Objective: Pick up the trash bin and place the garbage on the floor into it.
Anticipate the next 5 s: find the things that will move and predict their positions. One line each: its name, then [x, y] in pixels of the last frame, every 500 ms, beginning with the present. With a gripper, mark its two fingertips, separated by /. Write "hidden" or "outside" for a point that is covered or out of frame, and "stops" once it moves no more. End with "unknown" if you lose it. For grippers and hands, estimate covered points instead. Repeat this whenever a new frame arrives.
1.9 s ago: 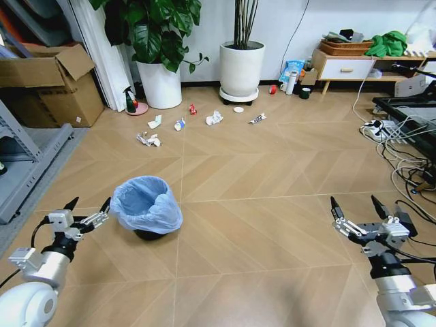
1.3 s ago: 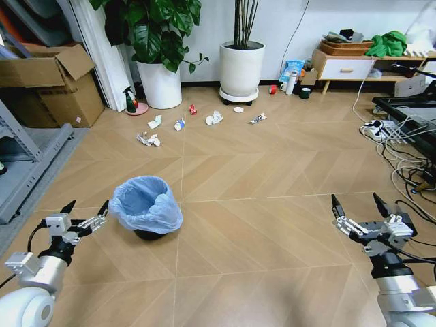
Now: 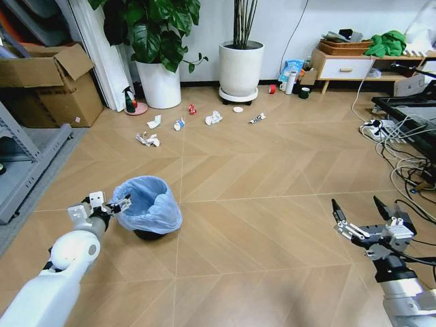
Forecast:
trash bin with blue liner: [146, 207] [146, 207] [146, 207] [146, 207] [145, 209] [128, 203] [104, 203] [101, 208] [103, 208] stops
torn crumpled brown-white paper: [149, 140] [149, 140] [149, 140] [149, 140] [149, 140] [149, 140] [148, 140] [145, 148] [148, 157] [156, 165] [164, 172]
blue and white carton: [179, 125] [179, 125] [179, 125] [179, 125] [179, 125] [179, 125] [179, 125] [177, 131] [182, 139] [190, 145] [199, 151]
light blue face mask: [155, 122] [155, 122] [155, 122] [155, 122] [155, 122] [155, 122] [154, 123] [152, 129] [155, 136] [163, 142] [170, 148]
crumpled white paper ball: [214, 119] [214, 119] [214, 119] [214, 119] [214, 119] [214, 119] [214, 119] [213, 124] [219, 131] [229, 137] [238, 143]
robot's left gripper: [105, 201]/[129, 196] [110, 201]/[132, 195] [111, 205]/[127, 201] [113, 206]/[123, 204] [123, 207]/[123, 207] [98, 195]/[98, 195] [66, 198]/[66, 198] [63, 207]/[63, 207] [66, 207]/[66, 207] stops
robot's right gripper: [371, 198]/[336, 202] [376, 200]/[340, 203] [375, 201]/[339, 203] [375, 201]/[339, 203] [377, 202]/[341, 204] [378, 209]/[341, 210] [369, 212]/[334, 212] [368, 210]/[334, 211] [369, 208]/[335, 211] stops

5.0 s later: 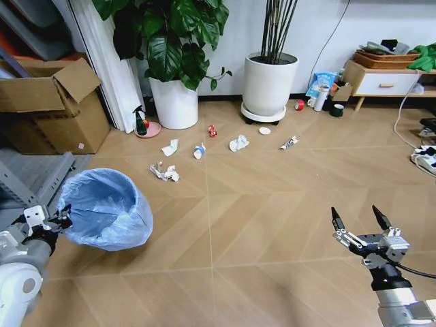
trash bin with blue liner: [106, 209] [107, 210] [109, 211] [110, 211] [111, 210] [113, 213] [115, 222] [119, 224] [122, 232] stops
torn crumpled brown-white paper: [164, 172] [170, 186] [178, 206] [187, 229] [200, 263] [209, 296] [212, 308] stops
blue and white carton: [199, 151] [205, 162] [216, 177] [226, 195] [241, 220] [253, 244] [256, 253] stops
light blue face mask: [170, 148] [175, 159] [182, 173] [190, 191] [201, 214] [209, 236] [211, 245] stops
crumpled white paper ball: [238, 143] [248, 154] [260, 168] [274, 184] [294, 207] [310, 228] [315, 236] stops
robot's left gripper: [68, 207]/[69, 207] [71, 208]/[71, 208] [72, 207]/[72, 207] [74, 207]/[74, 207] [75, 207]/[76, 207] [77, 207]/[77, 207] [80, 215]/[80, 215] [86, 215]/[86, 215] [90, 218]/[90, 218] [89, 217]/[89, 217] [87, 215]/[87, 215]
robot's right gripper: [370, 207]/[336, 210] [371, 207]/[336, 210] [370, 207]/[335, 210] [370, 207]/[335, 210] [368, 207]/[334, 210] [365, 207]/[332, 210] [334, 208]/[306, 215] [291, 232]/[275, 247] [262, 253]/[256, 276] [242, 266]/[240, 289] [222, 275]/[223, 300]

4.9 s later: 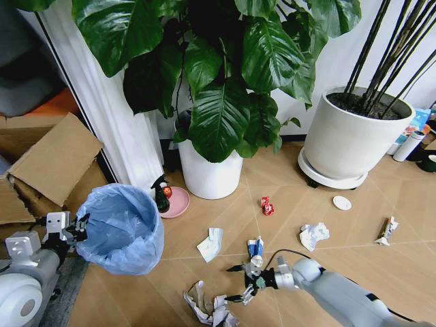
trash bin with blue liner: [121, 230] [119, 228] [119, 226] [119, 224] [119, 223] [117, 226] [118, 232] [146, 227] [165, 227] stops
torn crumpled brown-white paper: [211, 308] [211, 308] [210, 307] [209, 305] [209, 298] [211, 275] [223, 227] [218, 197] [191, 187] [180, 200] [174, 217]
robot's left gripper: [87, 216]/[87, 216] [86, 214]/[86, 214] [86, 212]/[86, 212] [86, 211]/[86, 211] [85, 211]/[86, 211] [84, 214]/[84, 214] [87, 217]/[87, 217] [118, 217]/[118, 217] [144, 208]/[144, 208] stops
robot's right gripper: [227, 274]/[227, 298] [214, 285]/[217, 311] [215, 296]/[221, 323] [210, 301]/[217, 324] [211, 302]/[213, 310] [213, 285]/[213, 285] [224, 237]/[224, 237] [226, 206]/[226, 206] [201, 202]/[201, 202] [165, 214]/[165, 214] [169, 205]/[172, 216]

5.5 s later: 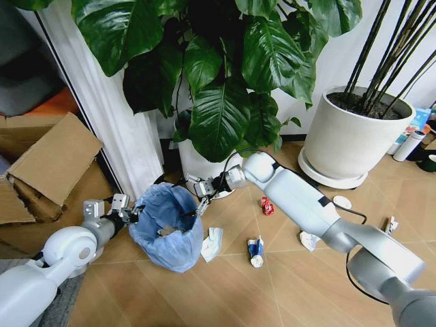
trash bin with blue liner: [167, 227] [156, 222] [153, 223] [150, 226] [146, 228] [144, 230] [144, 231] [146, 237] [163, 237] [177, 236] [185, 236]
torn crumpled brown-white paper: [168, 234] [159, 229] [158, 230] [155, 233] [152, 235] [150, 237] [150, 237] [152, 243] [167, 243] [181, 242] [189, 242]
blue and white carton: [255, 253] [255, 253] [255, 253] [255, 253] [255, 253] [256, 253] [257, 253] [255, 234] [236, 209] [219, 209] [207, 221]
robot's left gripper: [144, 207]/[144, 207] [127, 204]/[128, 204] [128, 203]/[128, 203] [121, 210]/[121, 210] [118, 212]/[118, 212] [116, 212]/[116, 212] [117, 213]/[118, 213] [118, 215]/[118, 215] [136, 217]/[136, 217] [164, 216]/[164, 216] [171, 215]/[171, 215]
robot's right gripper: [173, 191]/[182, 215] [230, 181]/[227, 205] [265, 201]/[248, 210] [273, 233]/[254, 233] [264, 247]/[245, 246] [258, 250]/[246, 248] [260, 251]/[259, 251] [262, 245]/[262, 245] [243, 205]/[243, 205] [214, 202]/[214, 202] [200, 205]/[200, 208]

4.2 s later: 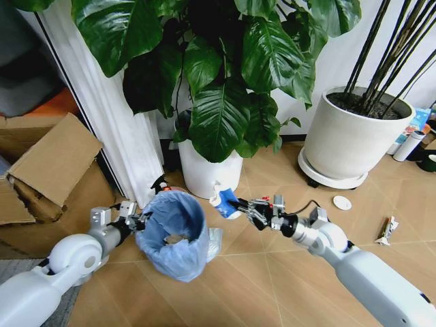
trash bin with blue liner: [173, 235] [180, 236] [188, 237] [177, 232] [147, 222] [131, 216] [128, 213] [129, 211] [130, 211] [134, 213] [142, 216]
torn crumpled brown-white paper: [176, 241] [184, 242] [192, 242] [181, 238] [150, 229] [136, 223] [133, 221] [134, 219] [136, 218] [138, 221] [146, 224]
blue and white carton: [225, 202] [214, 214] [202, 225] [183, 225] [153, 217] [137, 211] [133, 208] [134, 206] [136, 206] [139, 208] [147, 212]
light blue face mask: [211, 245] hidden hidden hidden [211, 245] [211, 245] [211, 245] [211, 240] [213, 236] [215, 234] [219, 225]
robot's left gripper: [149, 214]/[149, 214] [168, 216]/[168, 216] [172, 214]/[172, 214] [152, 206]/[152, 206] [112, 202]/[112, 202] [102, 200]/[102, 200] [96, 199]/[97, 199] [97, 197]/[97, 197] [100, 197]/[101, 197] [100, 197]/[100, 197] [111, 201]/[111, 201]
robot's right gripper: [233, 202]/[233, 202] [206, 202]/[206, 202] [202, 203]/[200, 211] [233, 180]/[226, 196] [241, 202]/[231, 215] [234, 215]/[220, 223] [223, 232]/[208, 236] [223, 233]/[207, 238] [223, 236]/[210, 240] [220, 239]/[216, 240] [222, 232]/[222, 232]

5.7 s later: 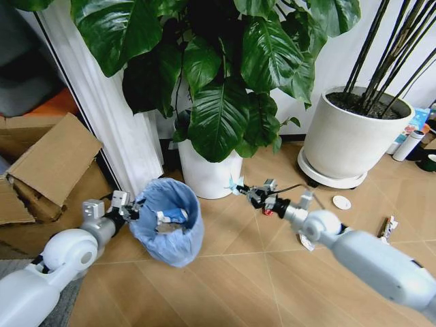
trash bin with blue liner: [167, 221] [193, 227] [202, 225] [202, 226] [195, 224] [186, 220] [183, 216] [182, 216] [182, 215] [183, 213] [184, 210]
torn crumpled brown-white paper: [170, 228] [194, 233] [202, 231] [202, 231] [195, 229] [185, 225] [183, 223] [182, 222] [182, 221] [183, 219] [184, 216]
blue and white carton: [172, 216] [198, 221] [206, 219] [206, 219] [199, 218] [189, 214] [187, 212] [186, 211] [186, 210] [187, 208] [188, 206]
light blue face mask: [236, 185] [225, 194] [211, 205] [208, 213] [207, 217] [197, 213] [195, 210] [195, 210] [194, 209] [195, 207] [196, 205]
robot's left gripper: [143, 201]/[143, 201] [175, 207]/[175, 207] [182, 197]/[182, 197] [184, 203]/[184, 203] [169, 199]/[169, 199] [163, 197]/[163, 197] [161, 193]/[161, 193] [160, 193]/[160, 193] [160, 193]/[160, 193] [161, 190]/[161, 190] [162, 188]/[162, 188]
robot's right gripper: [235, 186]/[234, 186] [228, 196]/[228, 196] [210, 202]/[209, 206] [218, 192]/[217, 209] [241, 174]/[233, 192] [316, 203]/[297, 204] [336, 229]/[314, 227] [338, 232]/[316, 230] [333, 228]/[312, 226] [327, 226]/[312, 224] [322, 223]/[318, 223]

